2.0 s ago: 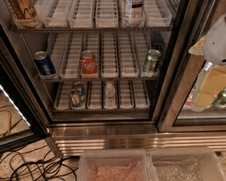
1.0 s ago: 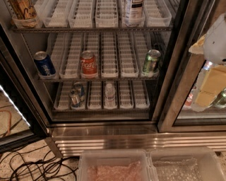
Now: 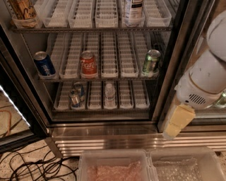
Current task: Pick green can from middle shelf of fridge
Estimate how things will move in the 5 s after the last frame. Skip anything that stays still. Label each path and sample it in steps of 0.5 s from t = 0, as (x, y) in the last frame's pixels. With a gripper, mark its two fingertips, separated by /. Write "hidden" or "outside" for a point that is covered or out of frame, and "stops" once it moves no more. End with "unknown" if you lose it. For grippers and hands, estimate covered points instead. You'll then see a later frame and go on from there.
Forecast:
robot gripper: (168, 137)/(176, 88) (165, 140)/(176, 94) (154, 134)/(169, 95) (142, 125)/(163, 93) (141, 119)/(164, 90) (136, 112)/(161, 87) (131, 104)/(159, 85) (129, 98)/(158, 81) (126, 96)/(155, 81) (122, 92)/(152, 80) (123, 87)/(152, 76)

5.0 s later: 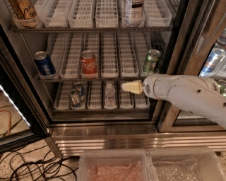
robot gripper: (123, 87)/(152, 76) (124, 85)/(153, 75) (130, 83)/(158, 74) (135, 80)/(162, 73) (137, 78)/(163, 72) (139, 75)/(163, 70) (142, 73)/(162, 67) (141, 73)/(162, 67) (141, 72)/(161, 66) stops

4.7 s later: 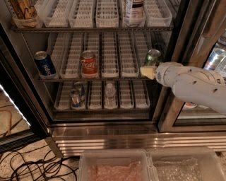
robot gripper: (141, 70)/(161, 65) (140, 70)/(161, 64) (139, 69)/(161, 64) (139, 68)/(161, 63) (139, 67)/(161, 62) (139, 66)/(161, 61) (139, 65)/(161, 60) (139, 63)/(161, 59) (139, 61)/(161, 58) (139, 60)/(162, 57) (139, 59)/(162, 56)

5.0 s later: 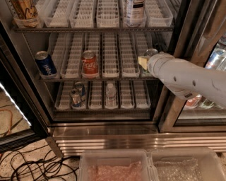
green soda can: (150, 62) (150, 62) (150, 62) (150, 62) (151, 62) (151, 61) (152, 61) (150, 65) (149, 74) (147, 87) (148, 95)
robot gripper: (139, 59)/(162, 56) (140, 58)/(161, 56) (142, 58)/(160, 56) (142, 58)/(160, 56) (143, 56)/(160, 55) (144, 54)/(161, 52) (145, 51)/(161, 50) (142, 54)/(159, 53) (141, 63)/(158, 62) (139, 76)/(157, 74) (139, 83)/(157, 82)

